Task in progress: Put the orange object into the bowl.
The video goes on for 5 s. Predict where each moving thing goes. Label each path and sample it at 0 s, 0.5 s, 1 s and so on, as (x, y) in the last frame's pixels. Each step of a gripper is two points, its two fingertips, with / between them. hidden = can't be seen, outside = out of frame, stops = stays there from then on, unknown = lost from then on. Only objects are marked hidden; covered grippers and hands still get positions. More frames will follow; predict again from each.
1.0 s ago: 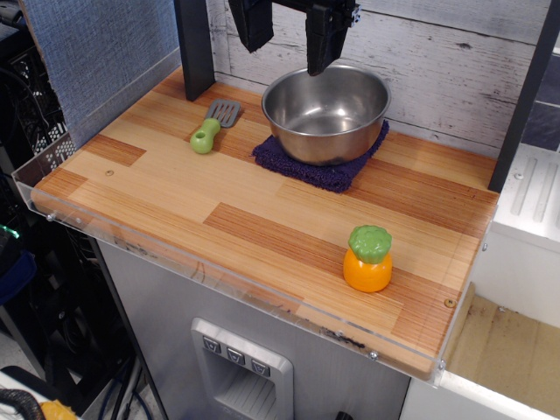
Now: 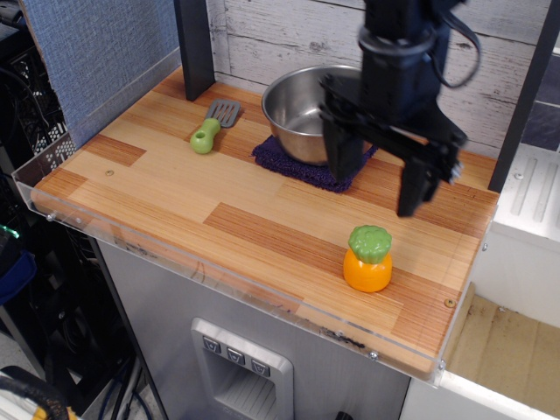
orange toy carrot with green top: (367, 259) (367, 259) (367, 259) (371, 261) (377, 259) (376, 234) (338, 146) (310, 142) (345, 124) (347, 80) (323, 56)
steel bowl: (326, 114) (326, 114) (326, 114) (326, 114) (326, 114) (326, 114) (326, 114) (313, 107) (304, 104) stops
black robot gripper: (341, 178)/(405, 214) (338, 210)/(399, 248) (331, 231)/(389, 270) (336, 250)/(385, 284) (345, 256)/(386, 285) (342, 231)/(384, 256) (304, 146)/(347, 163) (286, 143)/(323, 153) (322, 123)/(361, 132) (322, 83)/(362, 90) (299, 58)/(339, 68)

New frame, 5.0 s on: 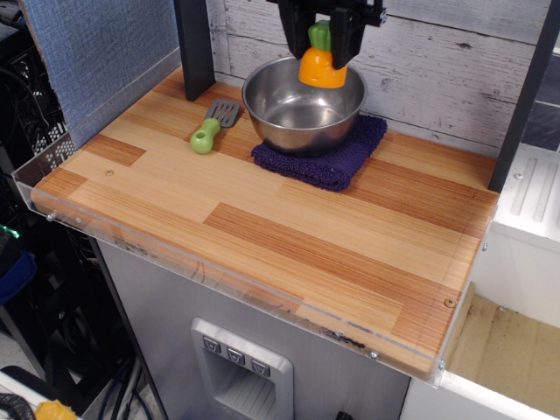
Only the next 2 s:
orange toy carrot with green top: (323, 56) (302, 79) (286, 107) (288, 121) (287, 121)
black robot gripper: (299, 58)/(339, 68) (280, 77)/(317, 90) (265, 104)/(301, 117) (265, 78)/(313, 94) (269, 37)/(329, 55)

